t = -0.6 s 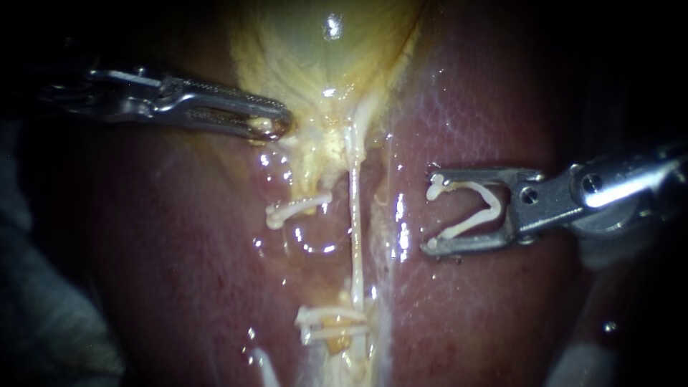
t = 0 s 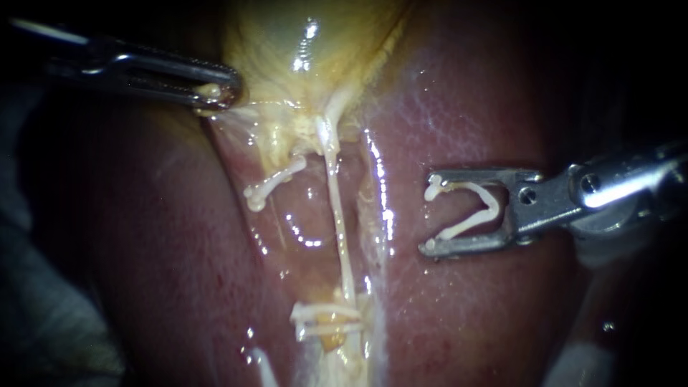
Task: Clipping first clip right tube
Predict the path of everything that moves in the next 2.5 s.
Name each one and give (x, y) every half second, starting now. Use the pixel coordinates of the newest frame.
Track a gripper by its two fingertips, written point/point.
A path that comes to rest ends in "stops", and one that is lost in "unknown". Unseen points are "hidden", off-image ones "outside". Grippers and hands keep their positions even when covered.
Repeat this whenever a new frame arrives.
white surgical clip: (466, 212) (429, 233) (378, 249) (347, 267) (339, 280) (335, 273)
right gripper: (427, 177)/(420, 250) (392, 202)/(385, 269) (348, 223)/(335, 283) (314, 242)/(305, 301) (299, 266)/(297, 309) (294, 275)/(291, 289)

